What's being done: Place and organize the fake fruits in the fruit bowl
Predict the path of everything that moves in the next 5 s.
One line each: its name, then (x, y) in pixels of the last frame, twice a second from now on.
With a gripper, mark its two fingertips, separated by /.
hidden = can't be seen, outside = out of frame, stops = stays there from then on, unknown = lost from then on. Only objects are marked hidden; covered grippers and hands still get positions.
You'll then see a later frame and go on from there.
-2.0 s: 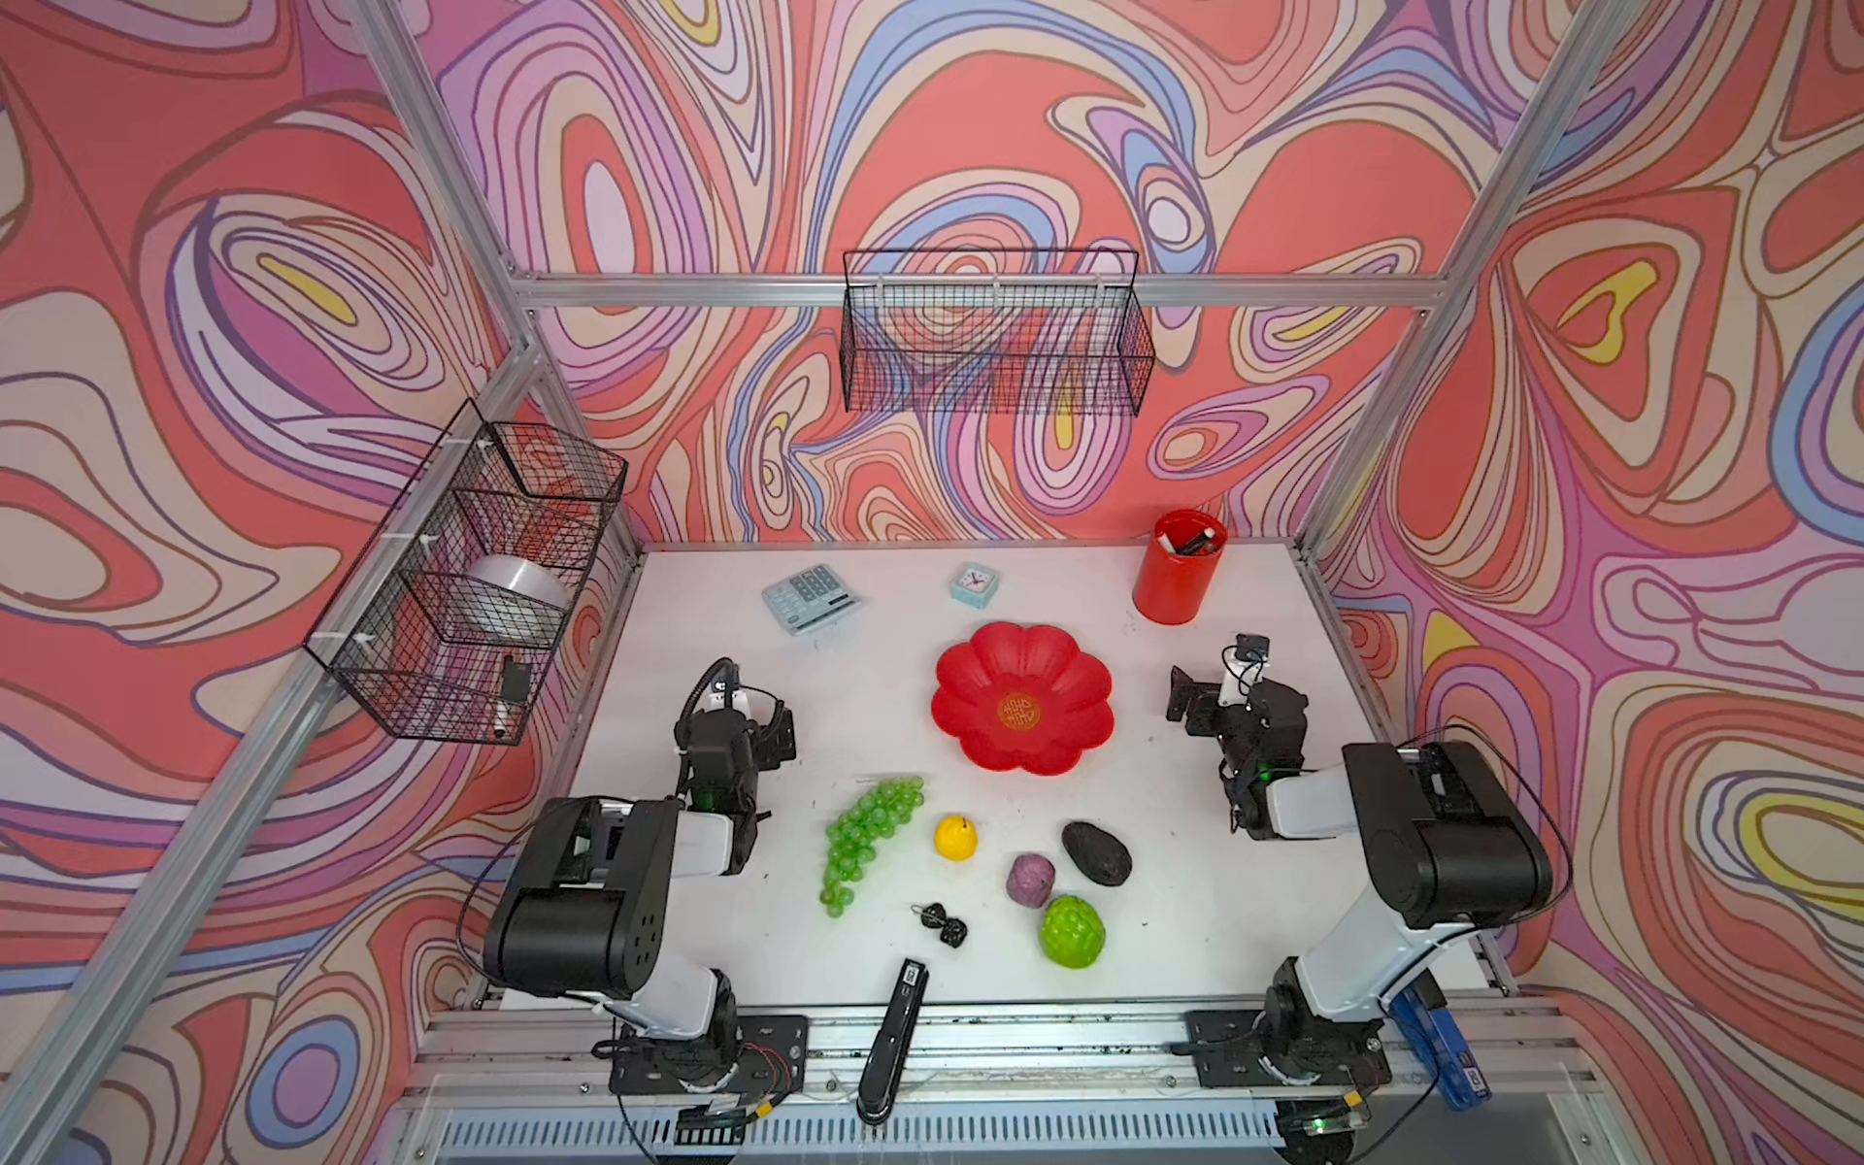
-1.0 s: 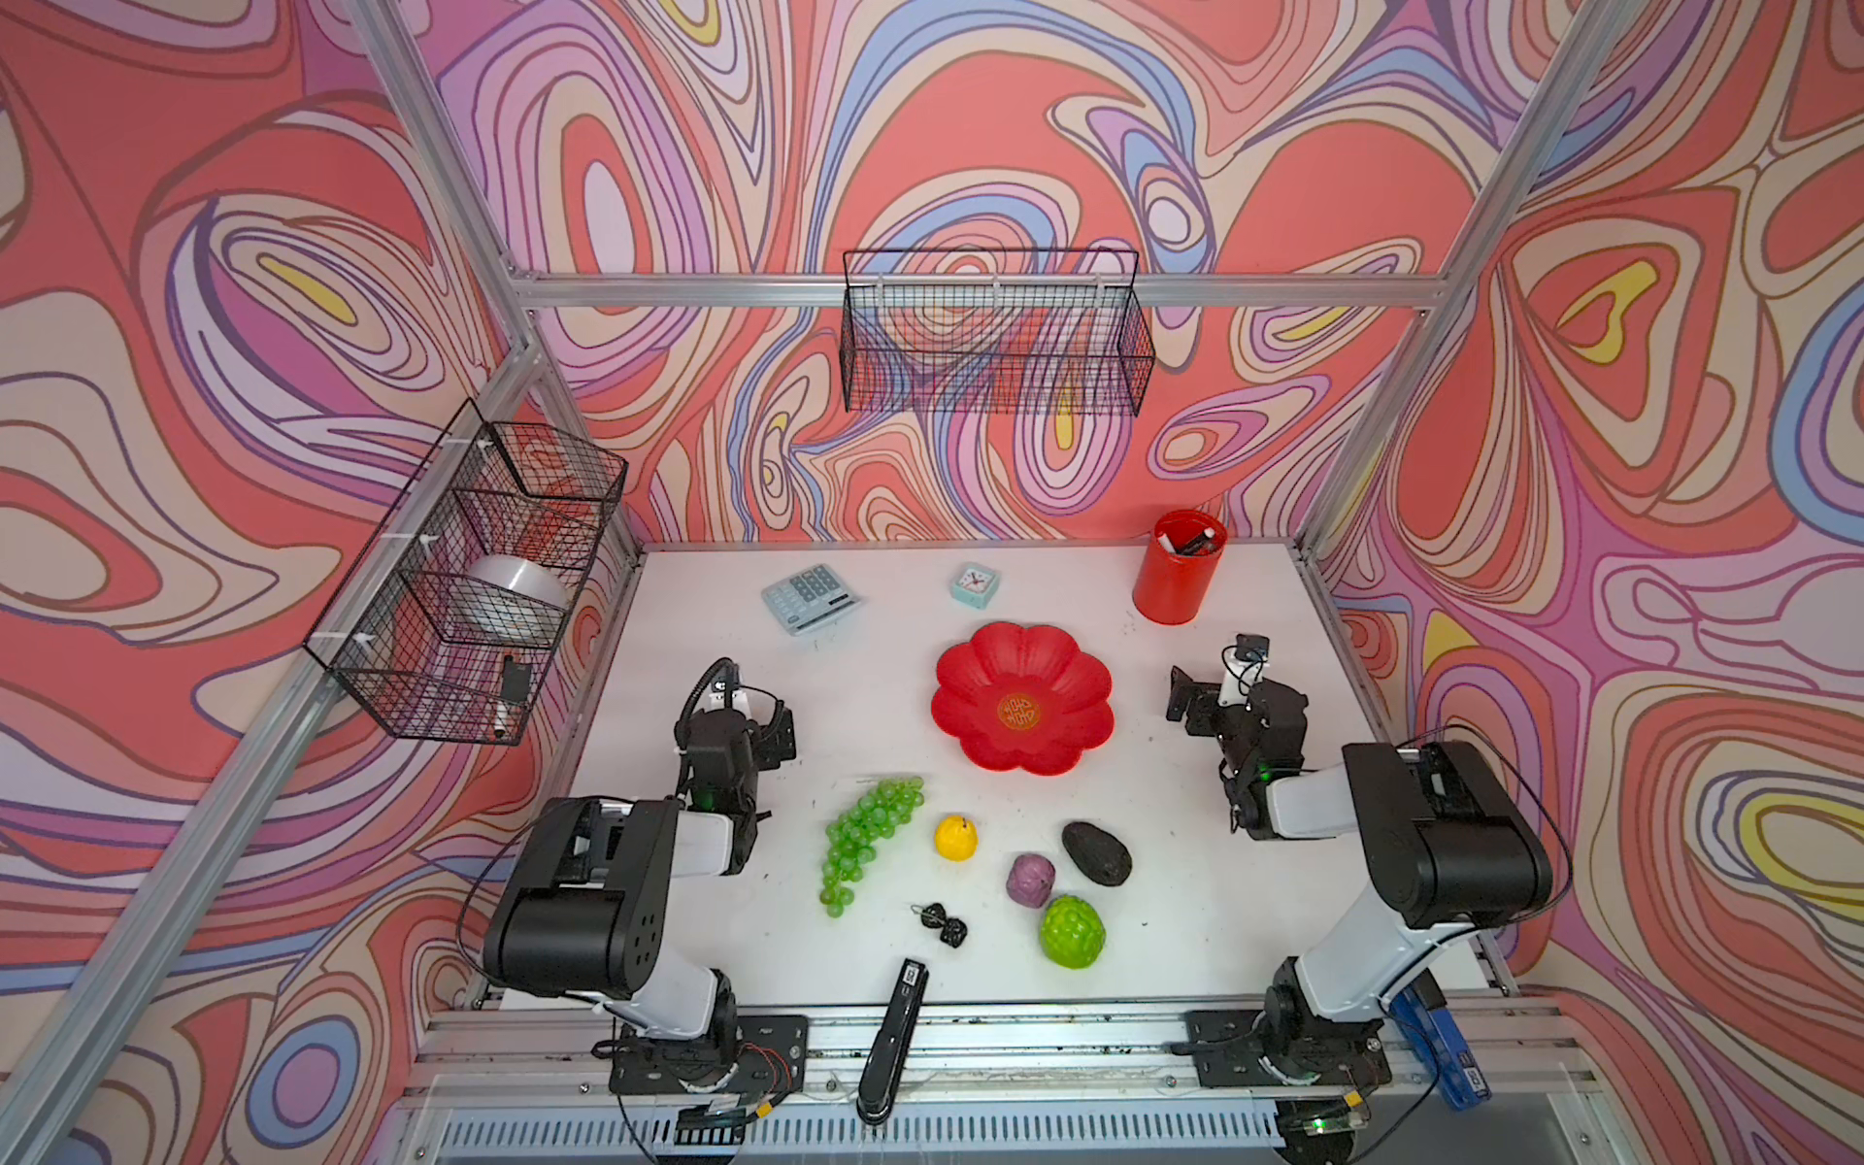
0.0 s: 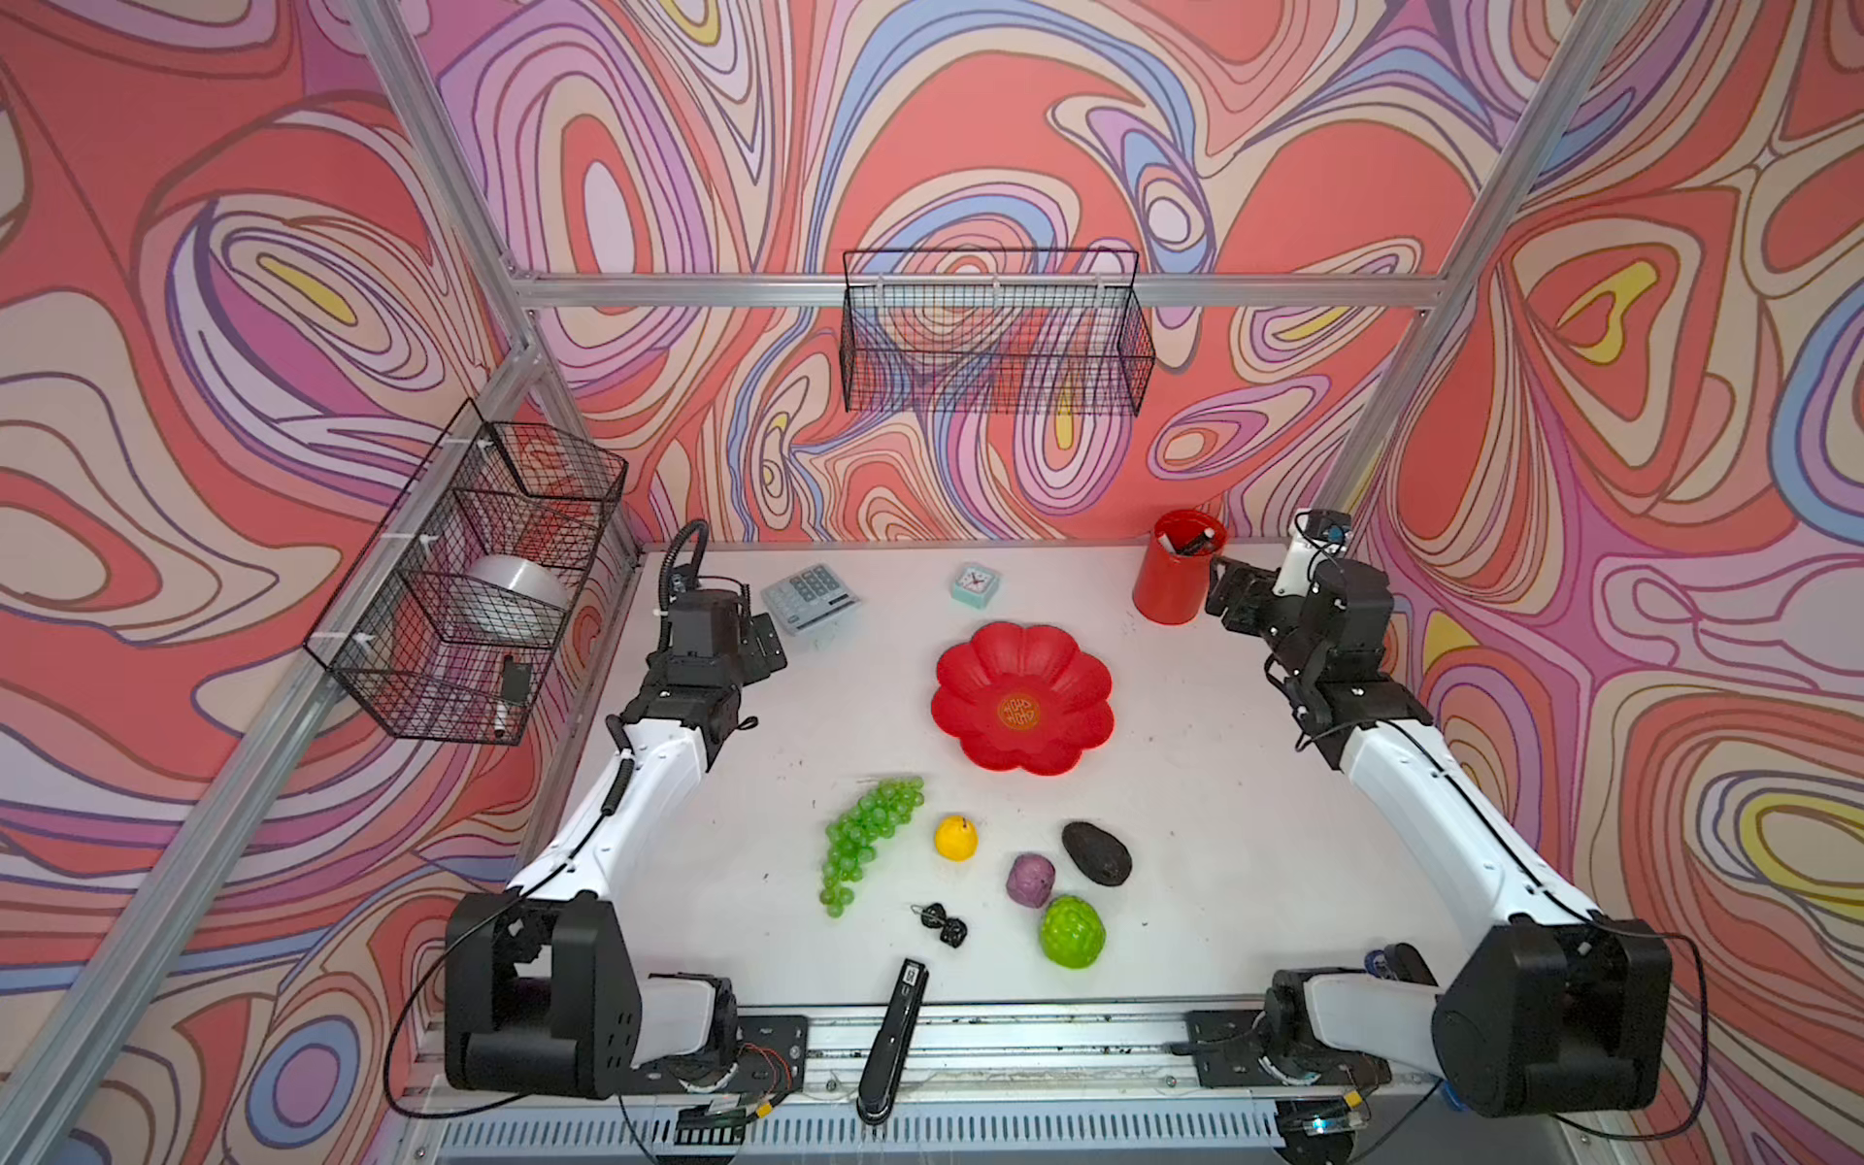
dark avocado: (1095, 853) (1095, 853) (1095, 853) (1095, 853) (1095, 853) (1095, 853) (1095, 855) (1093, 823) (1061, 687) (1037, 682) (1040, 687)
robot's left gripper: (690, 656)/(762, 631) (809, 722)/(879, 716) (846, 792)/(907, 800) (851, 797)/(903, 807) (854, 790)/(908, 800) (852, 783)/(910, 792) (849, 781)/(907, 789) (839, 770)/(898, 776) (837, 751)/(897, 753) stops
robot's right gripper: (1211, 561)/(1269, 574) (1069, 671)/(1122, 664) (1041, 747)/(1086, 734) (1055, 771)/(1099, 758) (1067, 820)/(1115, 807) (1069, 857)/(1115, 842) (1076, 862)/(1111, 851) (1078, 828)/(1114, 819) (1040, 689)/(1074, 682) (1024, 690)/(1055, 680) (1029, 700)/(1060, 689)

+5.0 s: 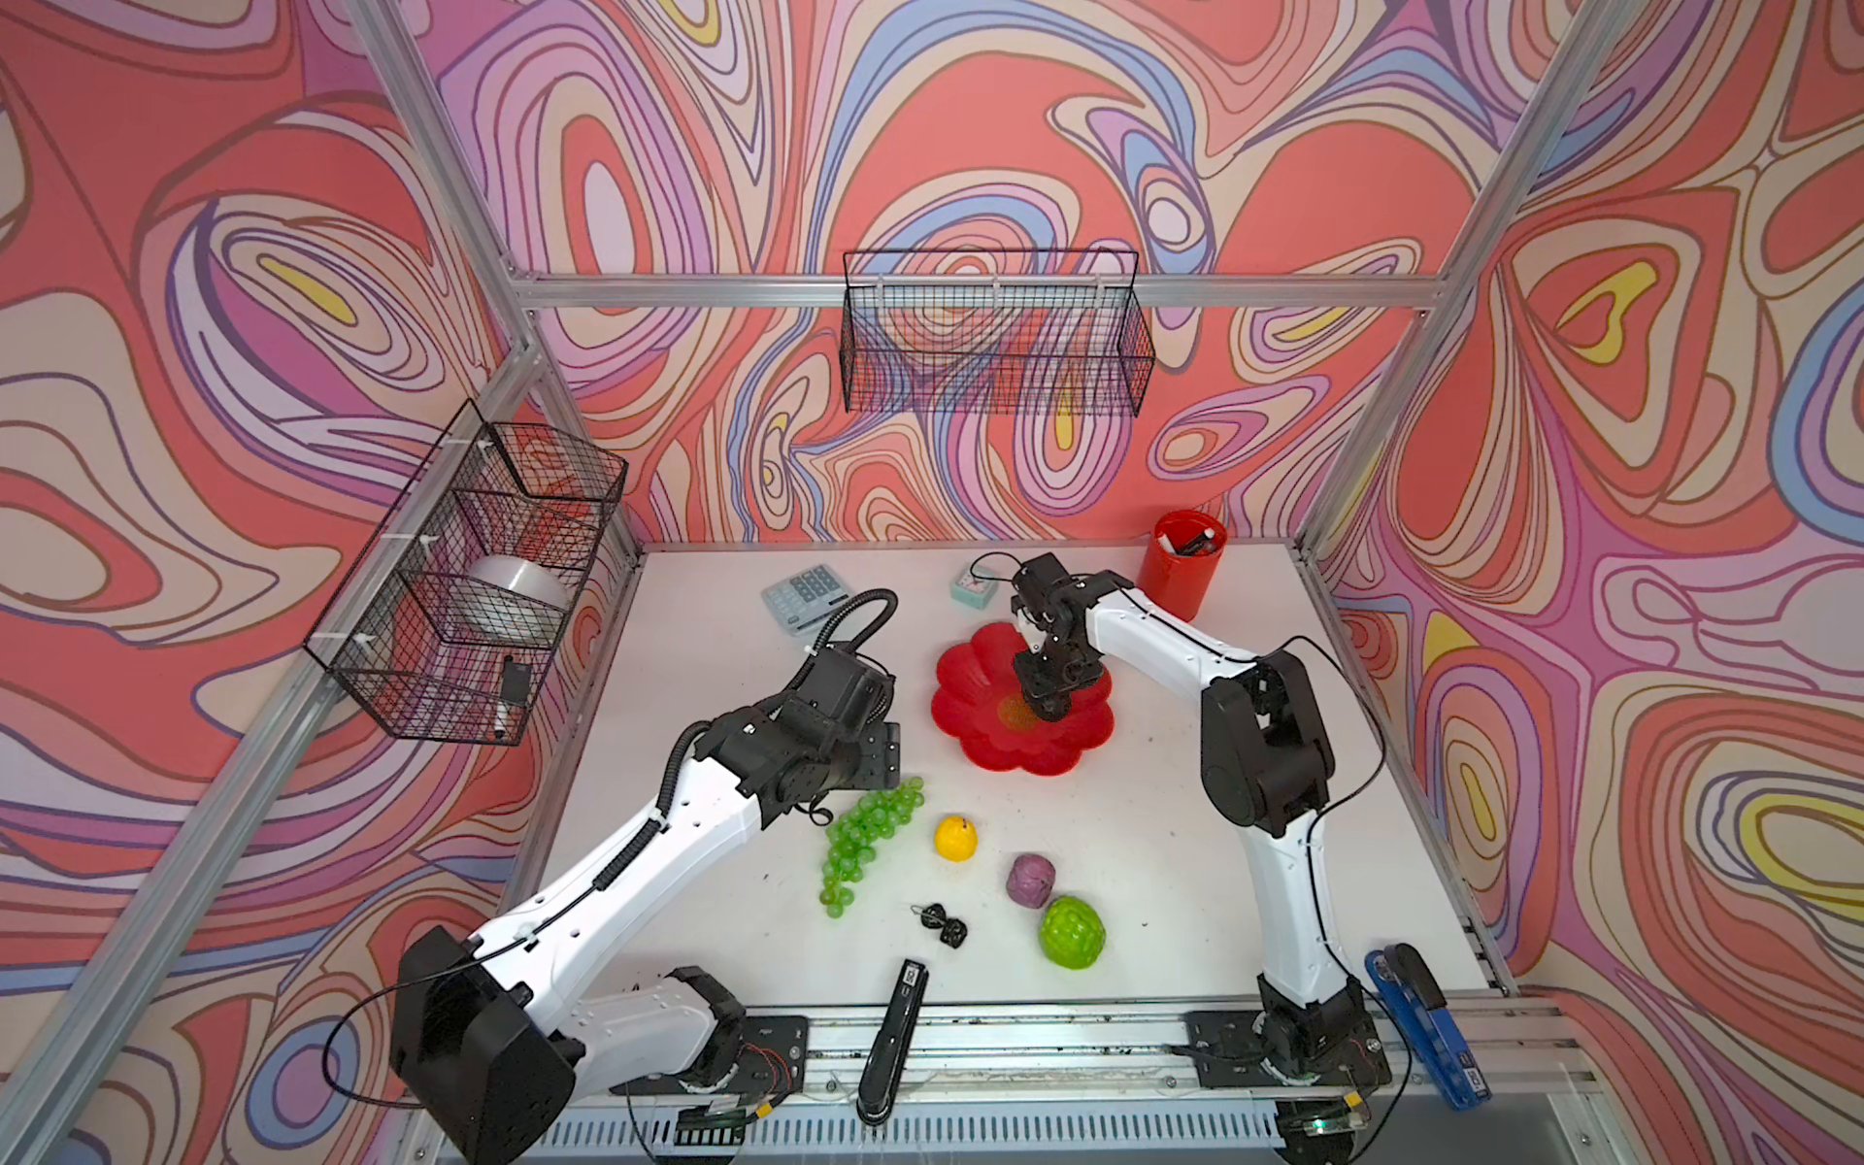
yellow lemon: (955, 836) (955, 836) (955, 836) (955, 836) (955, 836) (956, 836) (958, 839) (958, 833) (982, 699) (998, 676) (1006, 676)
robot's left gripper: (830, 752)/(892, 752) (830, 752)/(895, 753) (859, 759)/(924, 762) (915, 814)/(977, 831) (934, 822)/(985, 844) (939, 826)/(984, 850) (949, 834)/(977, 850) (949, 826)/(979, 841) (972, 695)/(1003, 701) (997, 661)/(1026, 666) (992, 676)/(1019, 678)
robot's right gripper: (1029, 698)/(1060, 688) (1025, 703)/(1061, 690) (1023, 684)/(1071, 667) (1065, 649)/(1120, 641) (1072, 659)/(1123, 659) (1075, 671)/(1117, 672) (1075, 672)/(1117, 673) (1073, 671)/(1114, 671) (1073, 656)/(1115, 656) (1073, 661)/(1114, 659) (1073, 685)/(1114, 683)

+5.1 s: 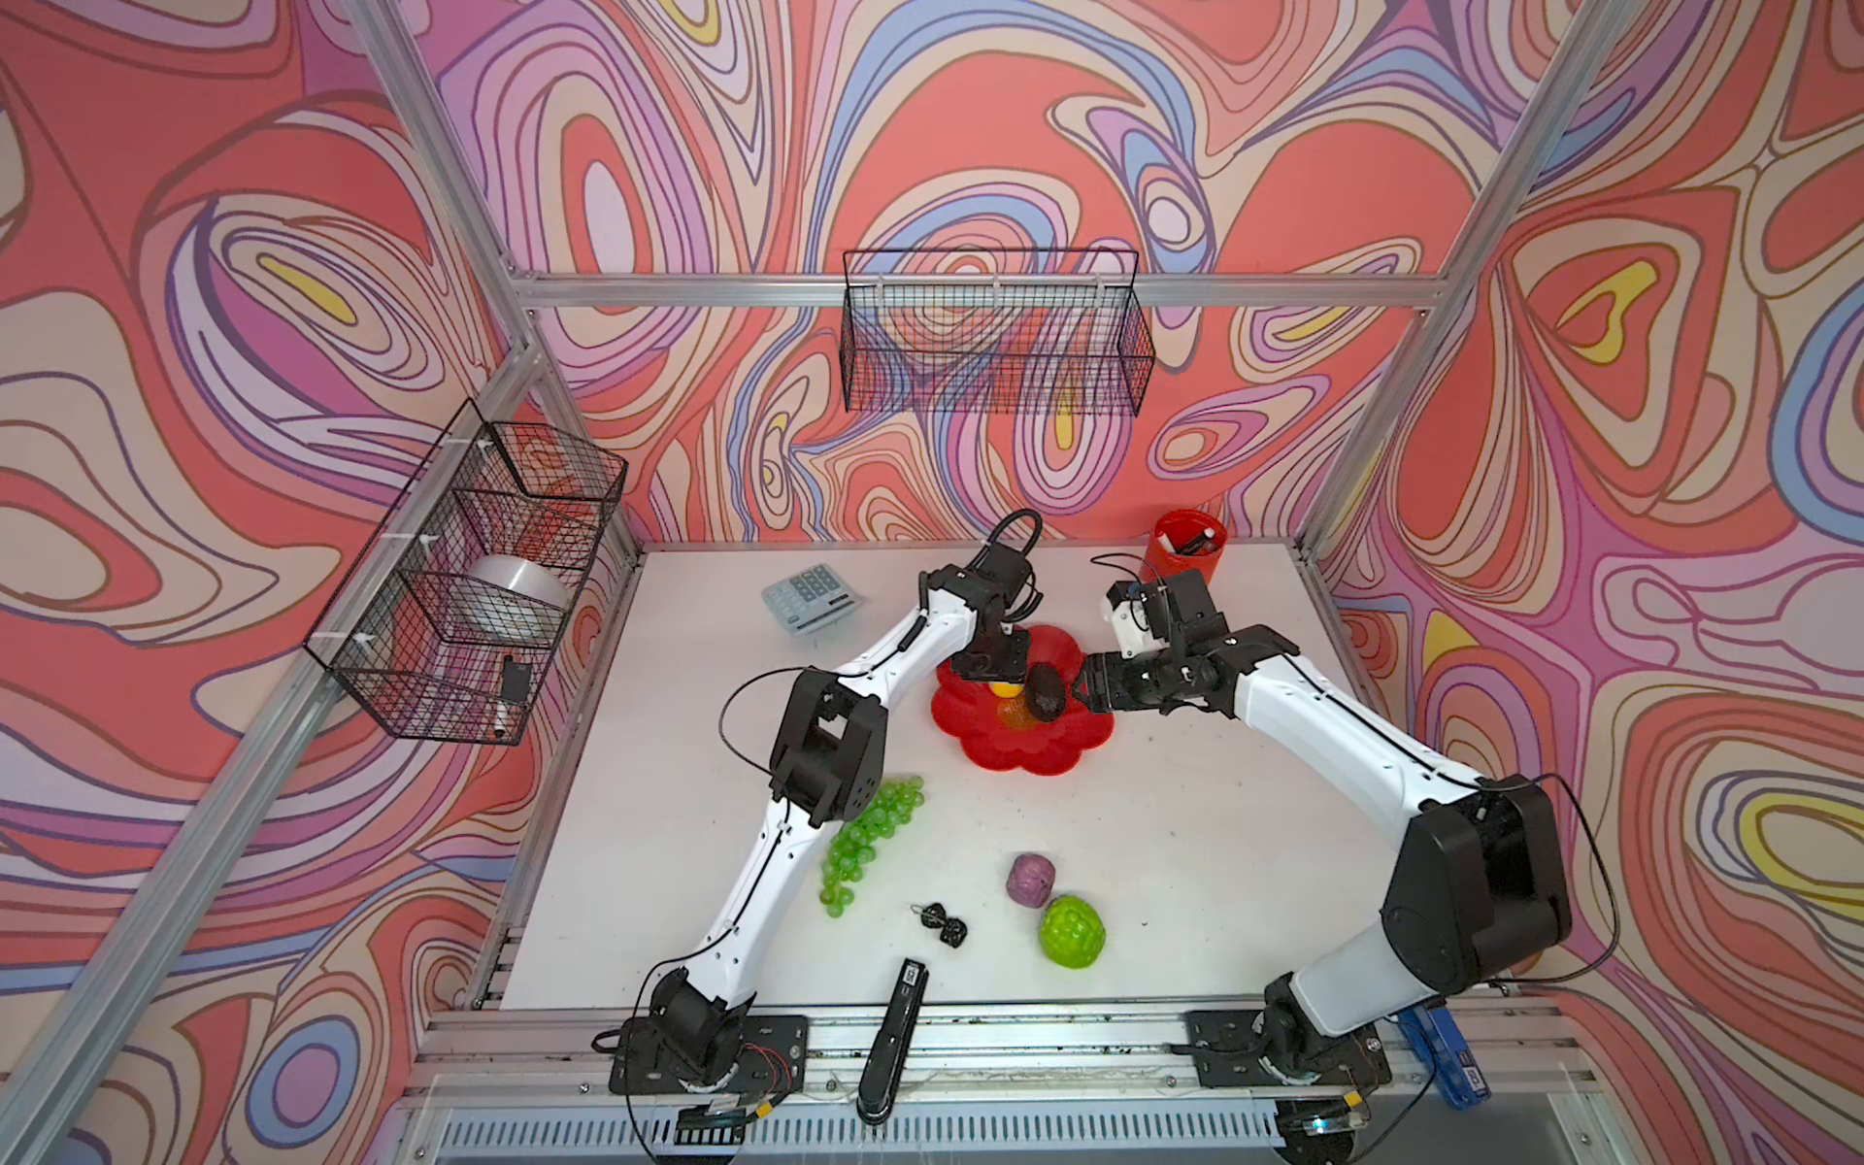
bumpy round green fruit: (1072, 932) (1072, 932) (1072, 932) (1072, 932) (1072, 932) (1071, 933) (1069, 935) (1069, 932) (1063, 760) (1051, 705) (1051, 731)
robot's left gripper: (995, 678)/(1023, 680) (990, 674)/(1035, 675) (980, 621)/(1032, 624) (918, 706)/(973, 711) (905, 729)/(960, 733) (906, 728)/(961, 732) (908, 723)/(963, 727) (909, 719)/(964, 721) (883, 718)/(941, 720) (855, 728)/(915, 730) (850, 736)/(910, 738)
robot's right gripper: (1074, 690)/(1115, 688) (1072, 691)/(1117, 689) (1079, 663)/(1126, 660) (1057, 744)/(1109, 733) (1039, 904)/(1099, 888) (1042, 935)/(1102, 921) (1037, 937)/(1090, 923) (1042, 932)/(1093, 920) (1040, 752)/(1086, 760) (1034, 692)/(1073, 708) (1034, 719)/(1072, 736)

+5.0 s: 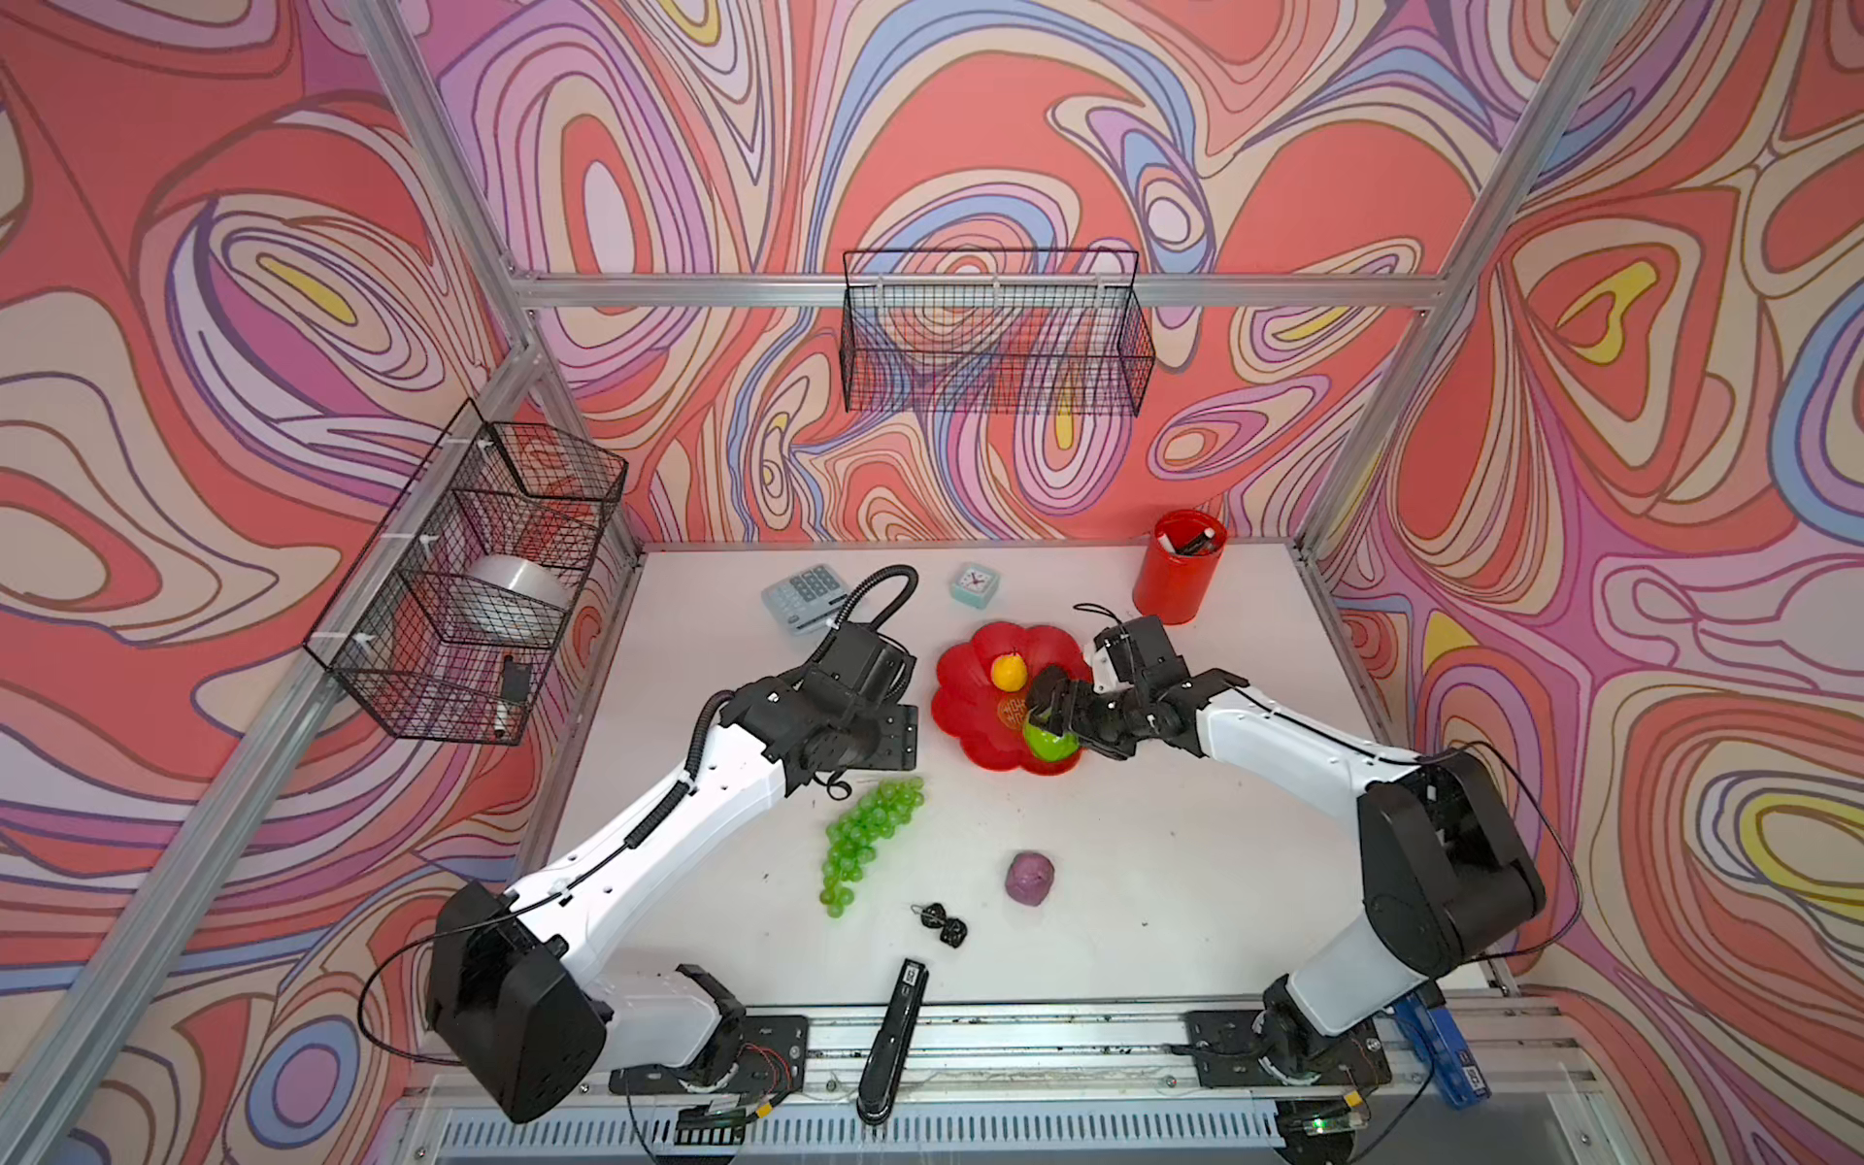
bumpy round green fruit: (1051, 731) (1048, 737) (1051, 725) (1011, 725) stops
purple fruit: (1031, 880) (1031, 880) (1031, 880) (1031, 880) (1031, 880) (1031, 880) (1031, 880) (1026, 864) (1026, 790) (1054, 702) (1054, 715)
robot's right gripper: (1034, 719)/(1072, 736) (1032, 726)/(1071, 741) (1031, 710)/(1078, 722) (1035, 701)/(1083, 708) (1031, 732)/(1076, 730) (1020, 888)/(1072, 872) (1009, 890)/(1052, 877) (1010, 885)/(1047, 874) (1012, 768)/(1048, 762) (1045, 714)/(1079, 710) (1041, 732)/(1073, 726)

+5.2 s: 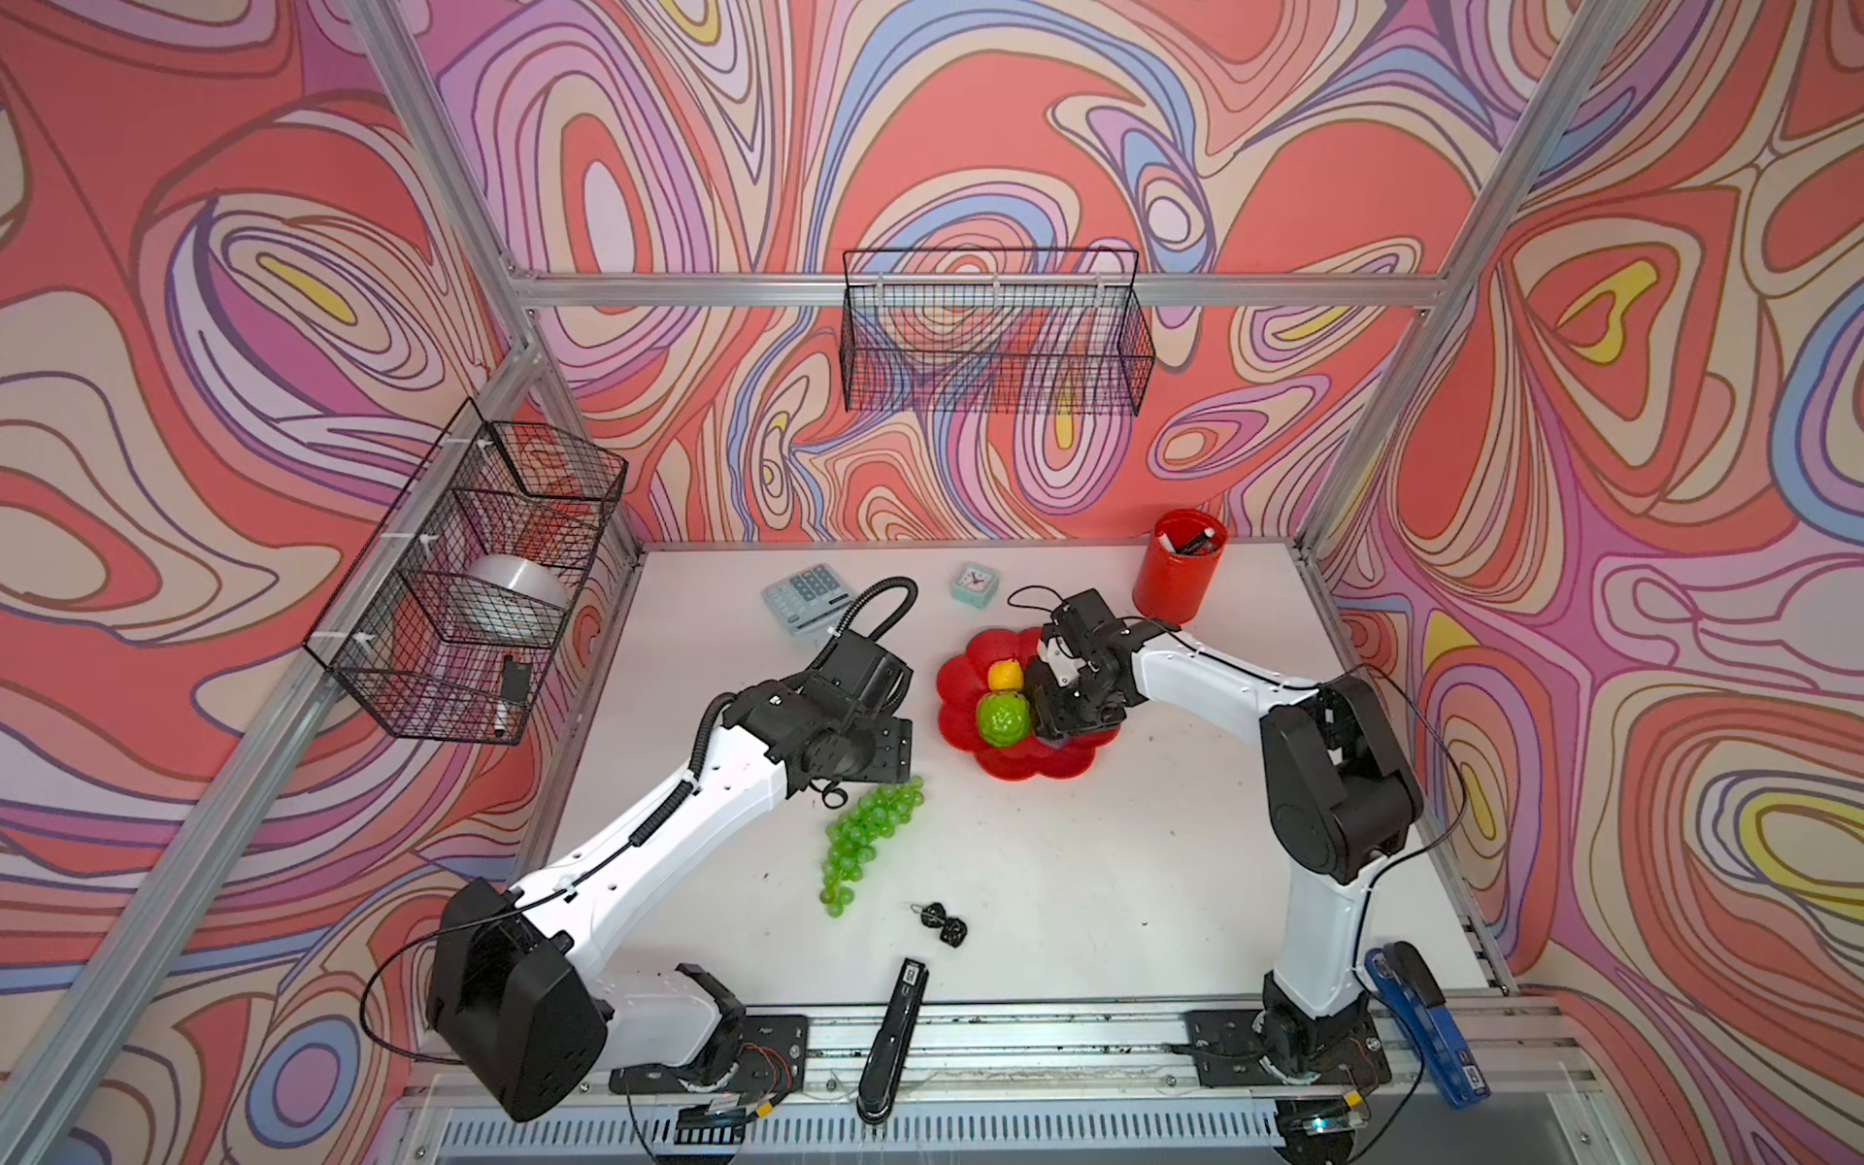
green grape bunch: (865, 836) (865, 836) (865, 836) (865, 836) (865, 836) (865, 836) (865, 836) (891, 771) (952, 717) (1026, 683) (1042, 687)
robot's left gripper: (843, 753)/(902, 755) (840, 761)/(900, 763) (860, 768)/(911, 765) (865, 786)/(909, 772) (878, 785)/(917, 768) (888, 777)/(911, 766) (901, 766)/(902, 766) (899, 731)/(900, 731) (944, 661)/(945, 661) (1028, 645)/(1029, 645) (1047, 649)/(1048, 649)
robot's right gripper: (1039, 731)/(1071, 725) (1033, 723)/(1078, 714) (1052, 689)/(1101, 678) (1059, 708)/(1107, 699) (1058, 715)/(1104, 707) (1056, 714)/(1101, 707) (1055, 716)/(1098, 709) (1056, 710)/(1100, 704) (1082, 656)/(1128, 656) (1098, 654)/(1143, 658) (1105, 659)/(1150, 663)

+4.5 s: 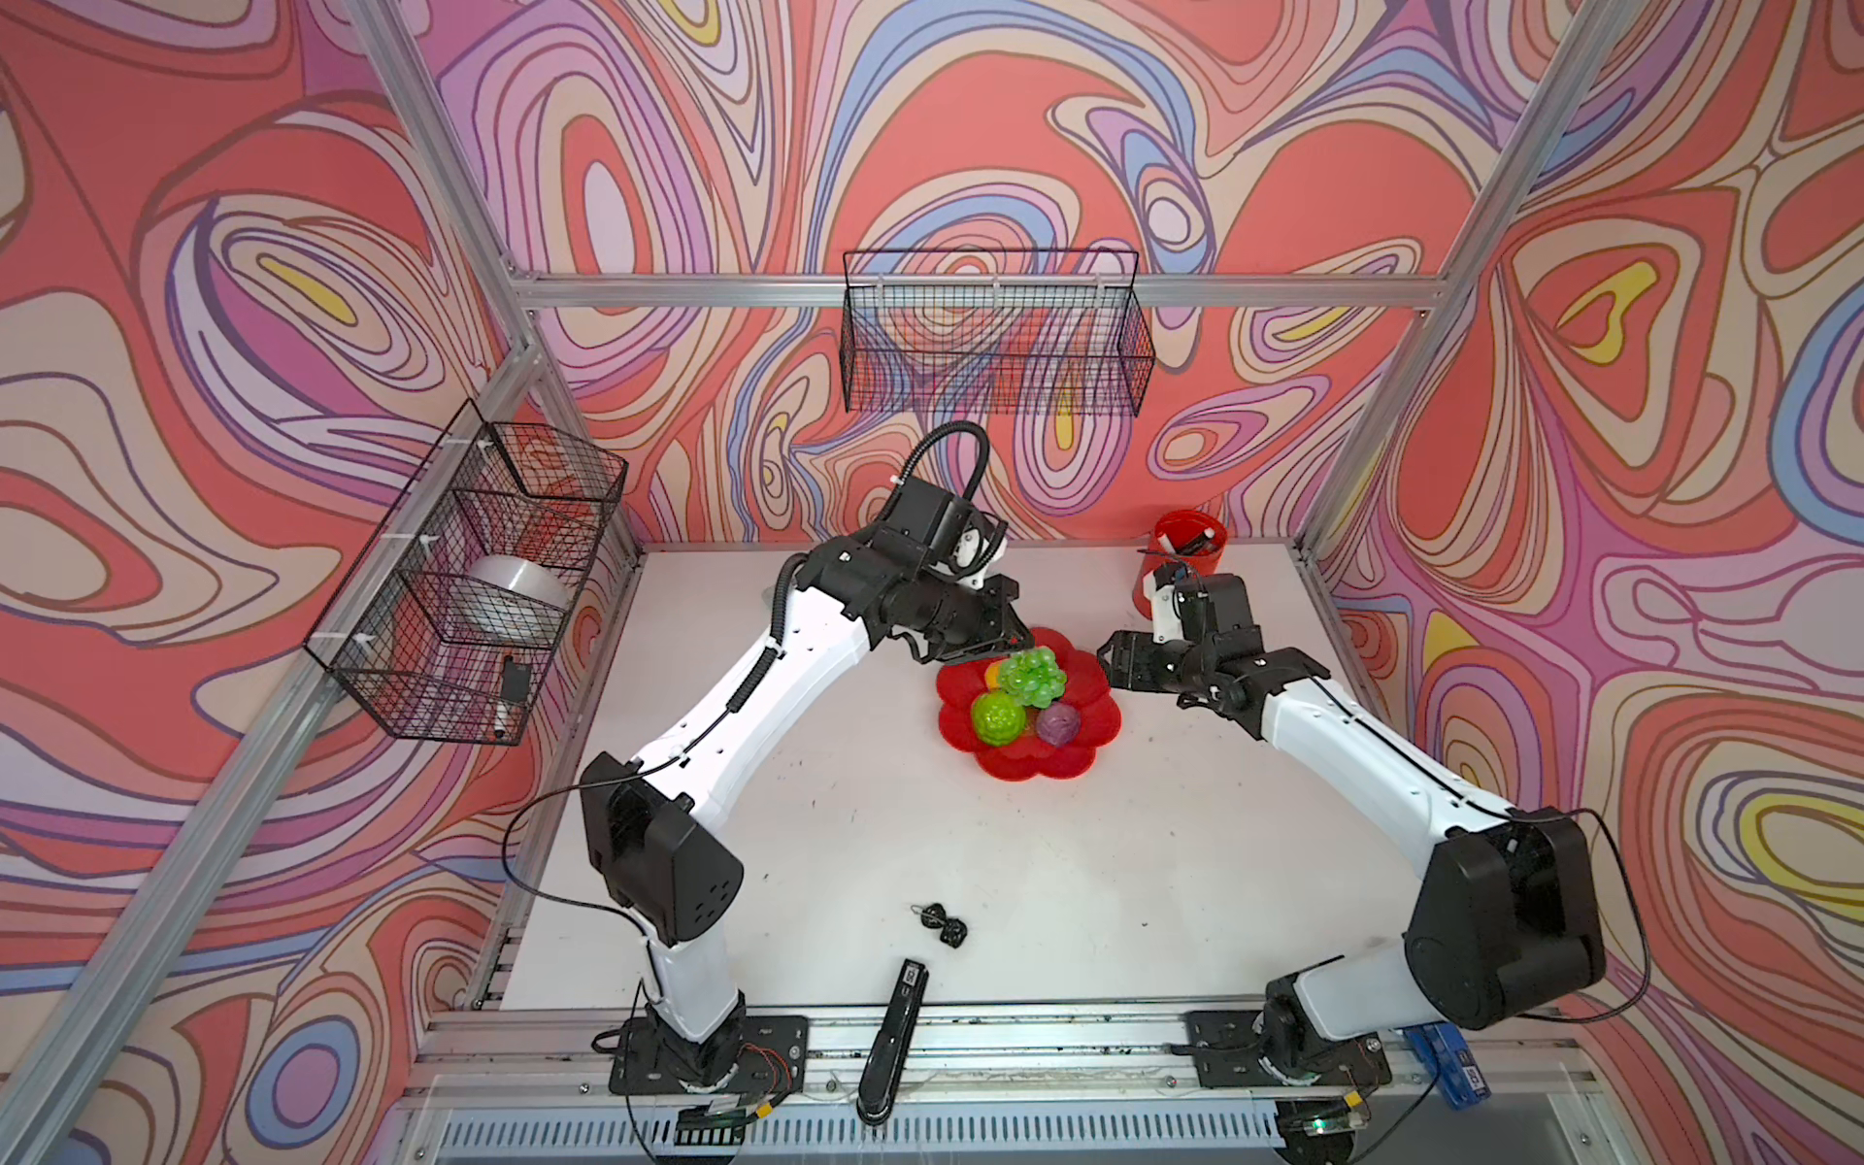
green grape bunch: (1031, 679) (1043, 687) (1022, 719) (1028, 719) (1057, 711) (1057, 725) (1023, 728) (1012, 730) stops
robot's left gripper: (1031, 643)/(1032, 643) (1048, 649)/(1049, 649) (1053, 660)/(1054, 659) (1059, 667)/(1060, 667) (1073, 668)/(1074, 668) (1069, 690)/(1070, 689) (1023, 690)/(1024, 690) (995, 687)/(996, 687) (982, 691)/(982, 691) (981, 690)/(983, 689) (982, 671)/(996, 665)

